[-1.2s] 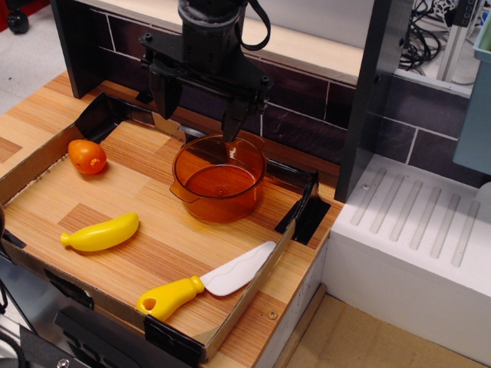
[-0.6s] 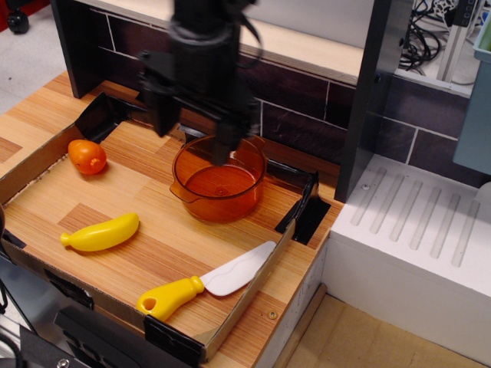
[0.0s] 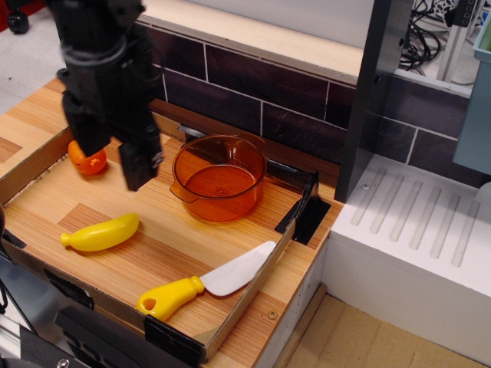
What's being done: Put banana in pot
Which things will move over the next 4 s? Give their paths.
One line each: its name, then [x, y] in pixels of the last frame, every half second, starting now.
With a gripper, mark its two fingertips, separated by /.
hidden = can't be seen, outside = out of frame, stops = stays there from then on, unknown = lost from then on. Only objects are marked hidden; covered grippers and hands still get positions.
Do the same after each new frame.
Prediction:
yellow toy banana: [103, 234] [103, 234] [101, 234] [94, 234] [118, 174] [169, 143] [221, 165] [228, 187] [222, 188]
black robot gripper: [91, 155]/[136, 189] [79, 203]/[116, 237] [80, 225]/[110, 253] [79, 231]/[100, 251] [106, 170]/[129, 186] [157, 143]/[182, 156] [191, 146]/[226, 163] [172, 107]/[223, 127] [156, 68]/[214, 86]

